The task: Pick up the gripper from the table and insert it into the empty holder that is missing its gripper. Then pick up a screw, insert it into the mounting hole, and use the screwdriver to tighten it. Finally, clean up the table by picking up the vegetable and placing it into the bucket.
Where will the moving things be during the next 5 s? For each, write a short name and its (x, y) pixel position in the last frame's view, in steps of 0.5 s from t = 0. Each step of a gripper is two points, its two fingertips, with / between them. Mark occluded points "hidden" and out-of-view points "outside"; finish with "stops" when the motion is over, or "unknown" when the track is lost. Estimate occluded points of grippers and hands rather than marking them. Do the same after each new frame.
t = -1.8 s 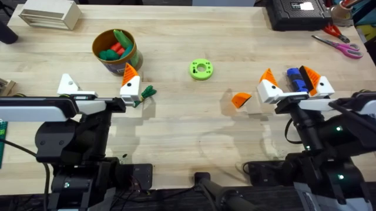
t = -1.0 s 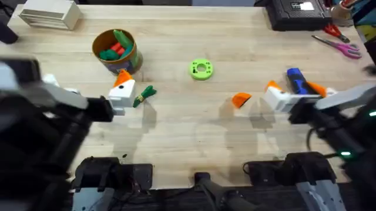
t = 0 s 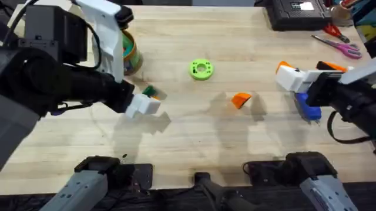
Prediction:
left gripper: (133, 69)/(158, 97) (145, 5)/(197, 56) (145, 1)/(199, 55) (136, 47)/(194, 91) (138, 59)/(192, 97) (141, 71)/(190, 104) (142, 73)/(190, 105) (147, 77)/(193, 111) (151, 80)/(195, 114) stops
right gripper: (282, 61)/(320, 62) (282, 61)/(320, 62) (282, 61)/(320, 62) (282, 61)/(320, 62) (282, 61)/(320, 62) (282, 61)/(320, 62) (282, 61)/(320, 62) (274, 67)/(309, 65) (240, 97)/(261, 83) (231, 109)/(248, 91) (235, 106)/(246, 96)

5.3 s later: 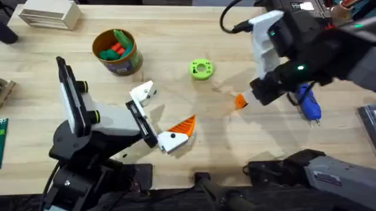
orange gripper finger piece: (241, 100) (210, 92) (181, 87) (166, 92) (157, 93) (152, 93) (150, 92) (152, 92) (154, 92) stops
left gripper: (152, 81)/(196, 114) (152, 81)/(196, 114) (152, 81)/(196, 114) (152, 81)/(196, 114) (150, 80)/(194, 112) (148, 80)/(192, 109) (147, 79)/(191, 107) (153, 81)/(192, 108) (165, 85)/(194, 111) (174, 87)/(195, 114) (174, 87)/(195, 114)
right gripper: (239, 103)/(244, 98) (210, 92)/(215, 93) (184, 84)/(189, 89) (169, 89)/(174, 95) (158, 89)/(163, 95) (151, 88)/(157, 94) (149, 86)/(155, 92) (154, 79)/(159, 87) (161, 68)/(167, 79) (169, 56)/(176, 70) (180, 46)/(195, 56)

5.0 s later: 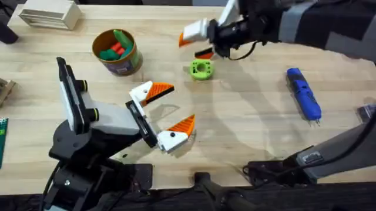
small black screw: (194, 71) hidden hidden hidden hidden (172, 54) (153, 77) (146, 87) (146, 90) stops
right gripper: (180, 46)/(195, 56) (185, 72)/(200, 73) (191, 72)/(197, 71) (186, 66)/(190, 65) (178, 58)/(182, 58) (170, 51)/(175, 51) (151, 73)/(156, 73) (144, 83)/(149, 83) (144, 86)/(148, 86) stops

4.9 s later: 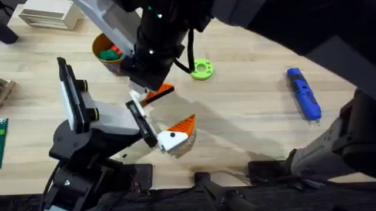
right gripper: (143, 88)/(148, 88) (142, 90)/(146, 90) (144, 91)/(149, 90) (144, 92)/(149, 91) (141, 90)/(149, 88) (138, 86)/(149, 83) (145, 84)/(158, 80) (167, 83)/(180, 80) (168, 85)/(180, 81) (155, 90)/(164, 84) (146, 93)/(154, 87)

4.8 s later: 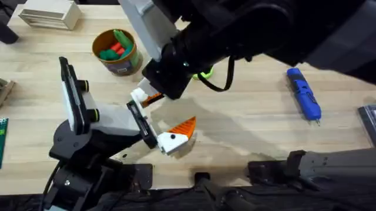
orange gripper finger piece: (157, 94) (157, 94) (157, 94) hidden hidden (157, 94) (165, 102) stops
small black screw: hidden hidden hidden hidden hidden (147, 92) (153, 102) stops
left gripper: (176, 89)/(196, 116) (176, 89)/(196, 116) (176, 89)/(196, 116) (176, 90)/(196, 116) (176, 90)/(196, 116) (176, 89)/(196, 116) (181, 97)/(187, 104) (183, 98)/(184, 101) stops
right gripper: (147, 93)/(155, 86) (145, 93)/(152, 88) (144, 94)/(149, 89) (144, 95)/(149, 90) (144, 96)/(149, 91) (177, 90)/(187, 81) (219, 90)/(235, 78) (253, 86)/(272, 76) (280, 83)/(301, 74) (283, 86)/(304, 79) (286, 85)/(303, 80)

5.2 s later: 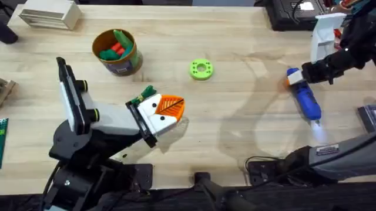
blue electric screwdriver: (304, 95) (309, 90) (340, 66) (338, 61) (264, 49) (190, 36) (156, 39) (143, 44) (140, 47) (139, 50) (139, 51)
right gripper: (287, 84)/(301, 79) (296, 75)/(310, 72) (331, 47)/(347, 43) (335, 36)/(351, 31) (255, 22)/(267, 17) (176, 9)/(183, 3) (135, 18)/(146, 2) (119, 31)/(132, 9) (117, 37)/(128, 15) (116, 40)/(126, 18) (116, 41)/(126, 19)

